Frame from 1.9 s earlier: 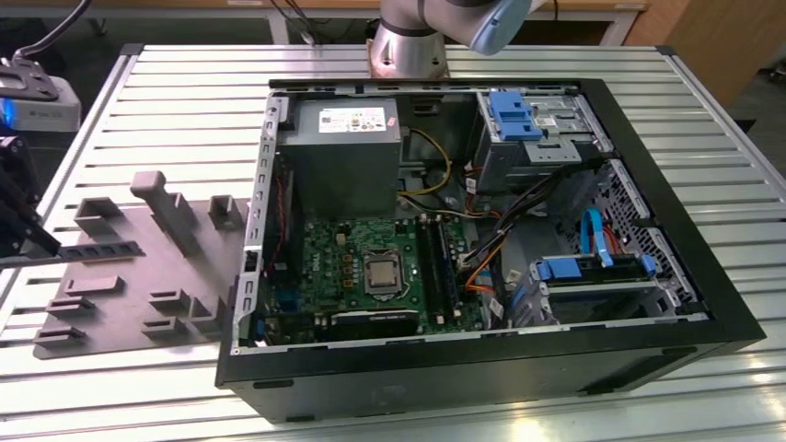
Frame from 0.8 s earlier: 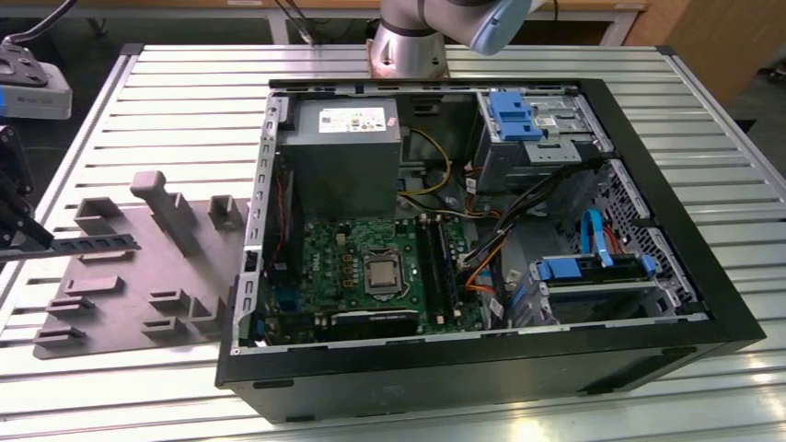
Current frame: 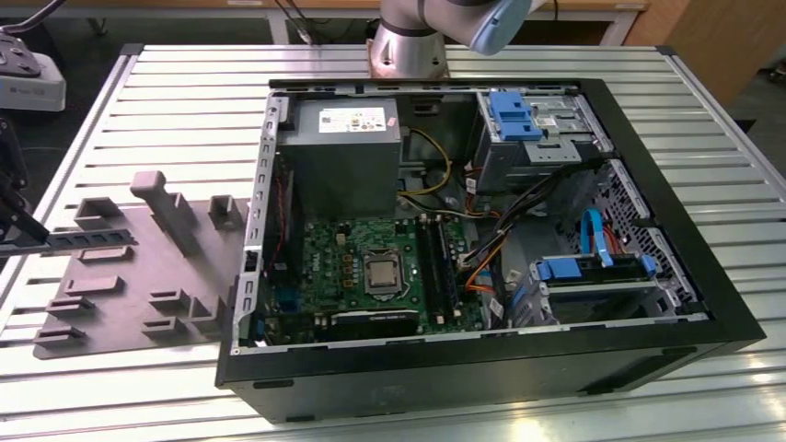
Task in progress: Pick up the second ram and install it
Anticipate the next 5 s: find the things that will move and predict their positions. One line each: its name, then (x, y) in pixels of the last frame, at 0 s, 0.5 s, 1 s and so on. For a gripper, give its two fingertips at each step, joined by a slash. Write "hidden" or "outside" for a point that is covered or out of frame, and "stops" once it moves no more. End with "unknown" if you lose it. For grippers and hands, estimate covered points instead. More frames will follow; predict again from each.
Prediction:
RAM stick: (52, 242) (49, 239) (47, 237) (45, 234) (43, 232) (41, 229) (39, 227) (37, 224) (35, 222) (33, 220) (30, 216)
gripper: (36, 248)/(35, 249) (33, 245)/(32, 246) (30, 242)/(30, 244) (28, 240)/(27, 241) (25, 237)/(24, 239) (22, 235)/(21, 236) (20, 233)/(19, 234) (17, 230)/(17, 232) (15, 228)/(14, 230) (12, 226)/(12, 228) (8, 222)/(7, 224)

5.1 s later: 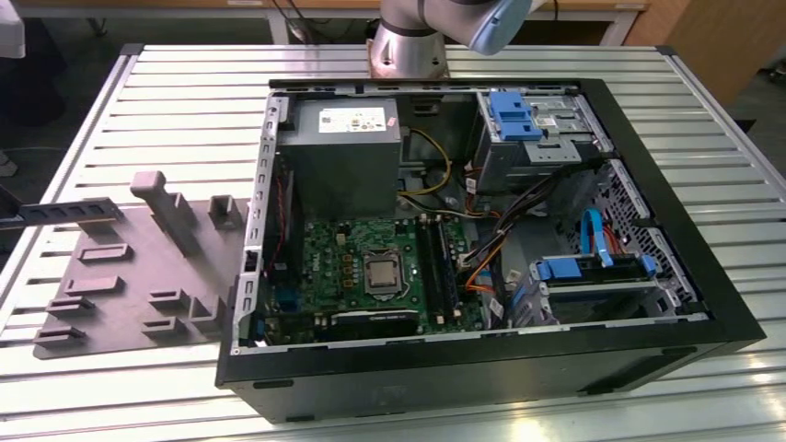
RAM stick: (29, 215) (26, 210) (23, 206) (19, 201) (14, 196) (10, 192) (6, 187) (3, 182) (1, 177) (1, 173) (0, 169)
gripper: (7, 221)/(6, 223) (1, 216)/(0, 218) outside outside outside outside outside outside outside outside outside

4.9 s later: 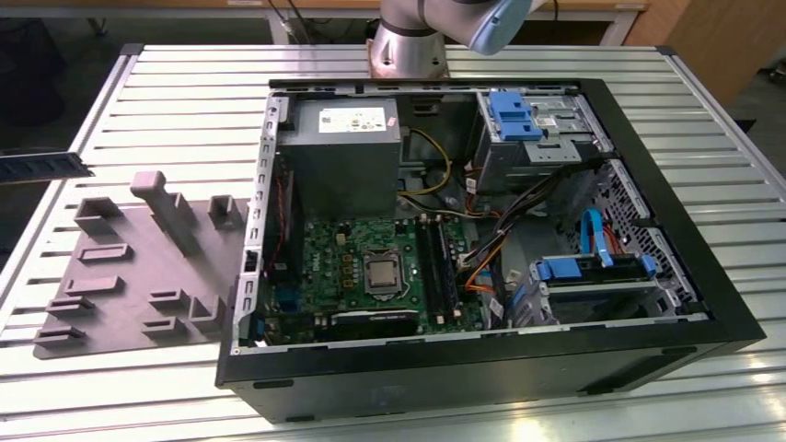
RAM stick: (0, 169) (0, 168) (0, 168) (3, 168) (8, 168) (17, 167) (26, 167) (36, 167) (44, 167) (52, 167) (60, 167)
gripper: outside outside outside outside outside outside outside (7, 173)/(6, 175) (18, 172)/(17, 174) (27, 172)/(26, 174) (34, 172)/(33, 174)

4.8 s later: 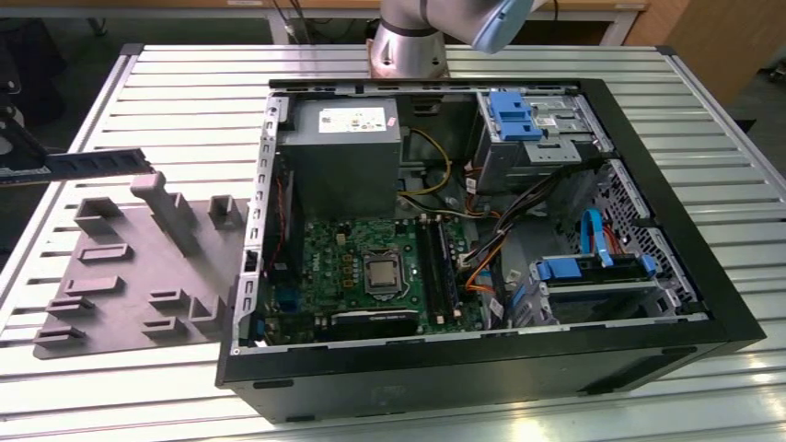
RAM stick: (57, 167) (64, 167) (71, 167) (77, 166) (83, 166) (88, 166) (92, 166) (96, 166) (101, 166) (106, 165) (111, 165)
gripper: (31, 172)/(30, 174) (39, 172)/(39, 173) (48, 171)/(47, 173) (55, 171)/(55, 173) (61, 171)/(60, 173) (65, 171)/(65, 172) (70, 170)/(69, 172) (75, 170)/(74, 172) (81, 170)/(81, 172) (87, 170)/(87, 172) (93, 170)/(92, 171)

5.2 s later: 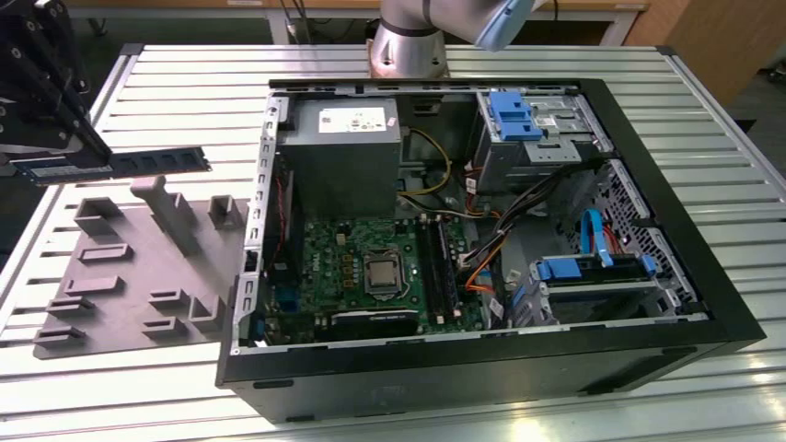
RAM stick: (112, 165) (117, 165) (123, 165) (129, 165) (134, 165) (140, 165) (147, 165) (156, 164) (163, 163) (168, 163) (171, 163)
gripper: (95, 170)/(94, 171) (100, 169)/(99, 171) (105, 169)/(105, 171) (112, 169)/(112, 171) (117, 169)/(117, 171) (124, 169)/(123, 170) (131, 168)/(130, 170) (138, 168)/(137, 170) (146, 168)/(146, 169) (151, 167)/(151, 169) (155, 167)/(155, 169)

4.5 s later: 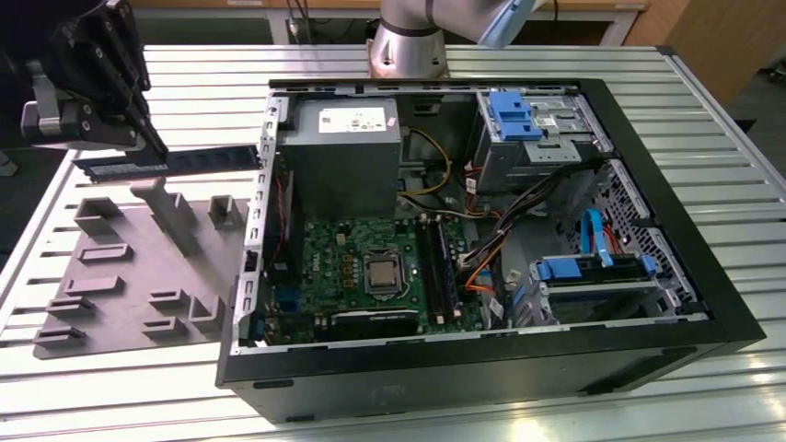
RAM stick: (168, 163) (171, 163) (174, 163) (177, 163) (181, 163) (185, 163) (188, 163) (193, 163) (199, 162) (205, 162) (210, 162)
gripper: (151, 167)/(151, 169) (155, 167)/(155, 169) (159, 167)/(159, 169) (162, 167)/(162, 169) (165, 167)/(164, 169) (168, 167)/(168, 169) (172, 167)/(172, 169) (177, 166)/(177, 168) (183, 166)/(183, 168) (189, 166)/(188, 168) (194, 166)/(194, 168)

